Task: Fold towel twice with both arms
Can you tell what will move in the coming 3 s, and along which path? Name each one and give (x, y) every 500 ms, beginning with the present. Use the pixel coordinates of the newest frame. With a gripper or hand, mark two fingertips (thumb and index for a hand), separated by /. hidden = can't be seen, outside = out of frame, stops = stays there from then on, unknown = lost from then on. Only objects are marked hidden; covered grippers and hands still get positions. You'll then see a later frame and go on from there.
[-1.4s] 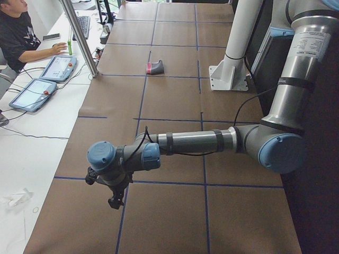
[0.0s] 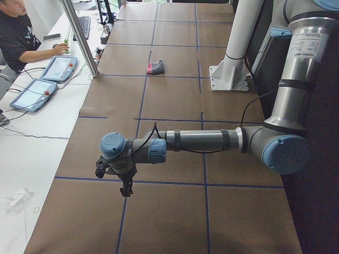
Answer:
black smartphone: (51, 36) (51, 36) (57, 31) (58, 30) stops
human hand on the left: outside (43, 39)/(51, 39) (50, 35)/(58, 33) outside outside outside (73, 7)/(76, 7)
robot's left gripper: (131, 193)/(135, 173) (136, 187)/(140, 169) (139, 189)/(143, 170) stops
robot's right gripper: outside outside outside outside (174, 0)/outside stops

